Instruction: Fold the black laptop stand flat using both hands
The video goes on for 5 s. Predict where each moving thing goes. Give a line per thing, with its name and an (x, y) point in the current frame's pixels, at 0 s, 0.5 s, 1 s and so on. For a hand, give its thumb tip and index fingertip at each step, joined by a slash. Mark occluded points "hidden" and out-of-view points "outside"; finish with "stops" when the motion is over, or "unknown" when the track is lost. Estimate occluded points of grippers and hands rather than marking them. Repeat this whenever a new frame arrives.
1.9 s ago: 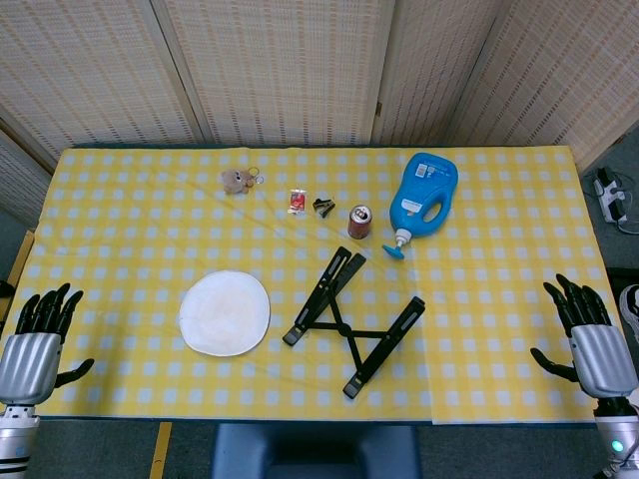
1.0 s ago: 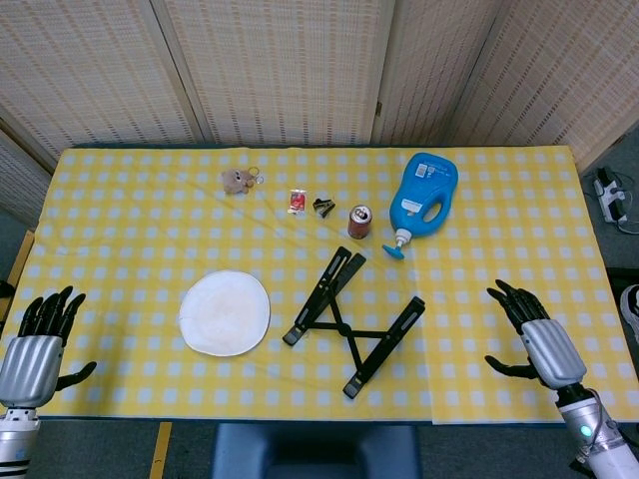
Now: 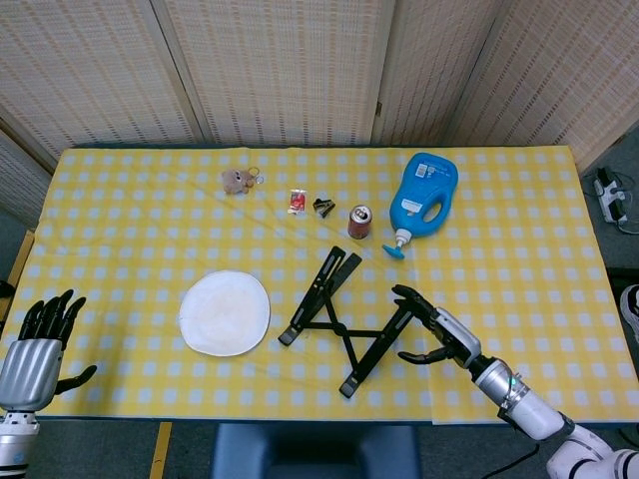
black folding laptop stand: (345, 321) (335, 323) stops
left robot hand: (96, 366)/(85, 297) (99, 369)/(91, 300) (104, 371)/(96, 301) (108, 372)/(101, 302) (109, 373)/(103, 303) (110, 373)/(105, 304) (112, 374)/(108, 305) (138, 360)/(136, 291) (200, 331)/(212, 287) (245, 330)/(258, 303) (272, 335)/(284, 314)
right robot hand: (398, 353)/(394, 301) (378, 390)/(353, 332) (367, 417)/(332, 353) (367, 407)/(342, 343) (364, 405)/(340, 352) (362, 408)/(339, 359) (360, 416)/(339, 368) (374, 414)/(350, 356) (391, 401)/(372, 332) (389, 397)/(372, 331) (388, 395)/(372, 331)

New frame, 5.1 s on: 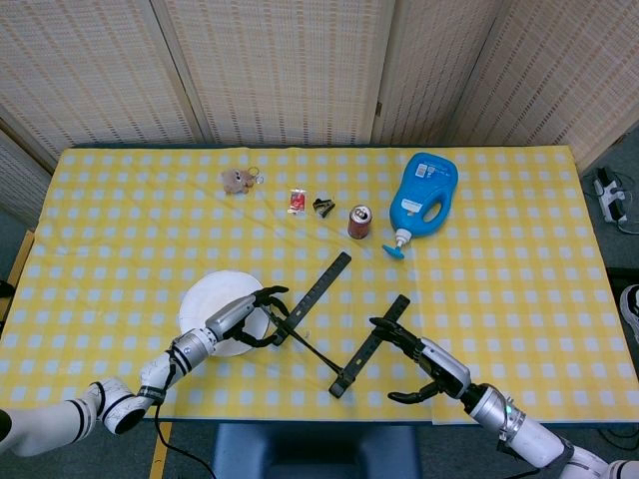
black folding laptop stand: (332, 325) (332, 325) (329, 327) (319, 326) (313, 328) (313, 328) (314, 328) (317, 326) stops
left robot hand: (277, 336)/(289, 315) (279, 334)/(286, 321) (276, 336)/(279, 326) (268, 340)/(271, 328) (265, 350)/(276, 324) (247, 340)/(256, 294) (241, 337)/(250, 286) (240, 332)/(251, 282) (242, 321)/(259, 272) (254, 307)/(285, 259) (274, 298)/(309, 253)
right robot hand: (388, 395)/(372, 331) (389, 396)/(373, 331) (389, 396)/(374, 332) (391, 398)/(373, 332) (380, 413)/(356, 339) (349, 397)/(330, 323) (351, 371)/(340, 298) (375, 347)/(380, 278) (408, 328)/(422, 265) (393, 354)/(382, 303) (380, 359)/(366, 322)

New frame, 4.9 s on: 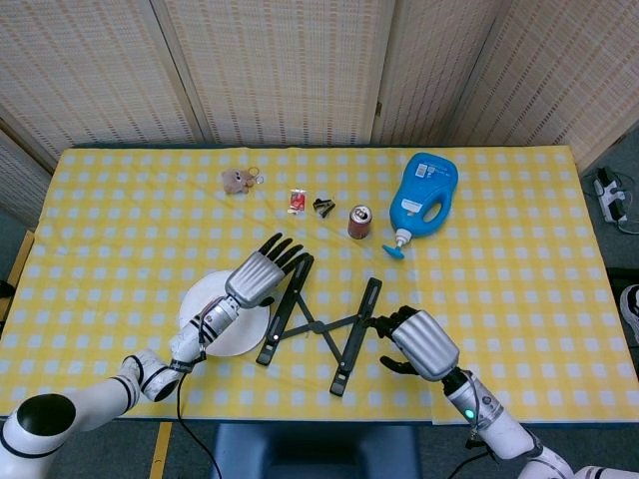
left robot hand: (274, 299)/(309, 253) (276, 294)/(310, 249) (279, 298)/(310, 252) (280, 302)/(308, 254) (280, 303)/(306, 255) (284, 306)/(308, 260) (290, 319)/(318, 269) (288, 316)/(316, 263) (276, 309)/(299, 252) (264, 306)/(284, 247) (257, 305)/(275, 246)
right robot hand: (380, 359)/(366, 321) (379, 357)/(363, 322) (376, 354)/(359, 322) (370, 350)/(350, 320) (366, 347)/(343, 319) (356, 344)/(333, 318) (339, 342)/(319, 317) (330, 340)/(302, 316) (324, 346)/(297, 328) (322, 353)/(289, 335) (320, 356)/(282, 336)

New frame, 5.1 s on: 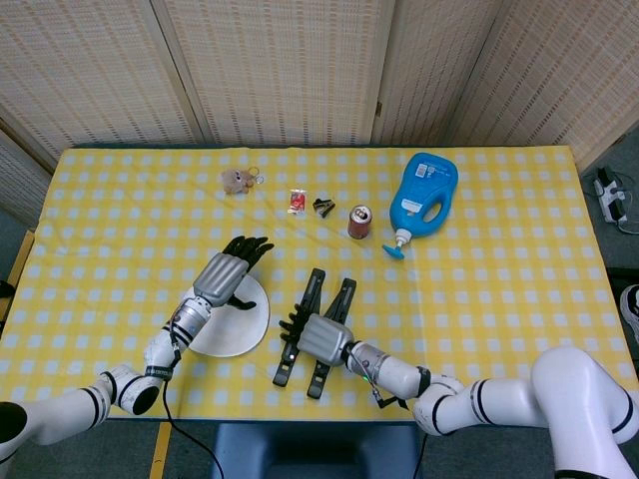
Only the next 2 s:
left robot hand: (256, 304)/(274, 245) (255, 304)/(273, 245) (249, 299)/(267, 239) (214, 288)/(221, 228) (154, 291)/(146, 228)
right robot hand: (319, 356)/(281, 336) (318, 356)/(286, 338) (320, 349)/(291, 329) (351, 330)/(326, 293) (447, 327)/(434, 265)

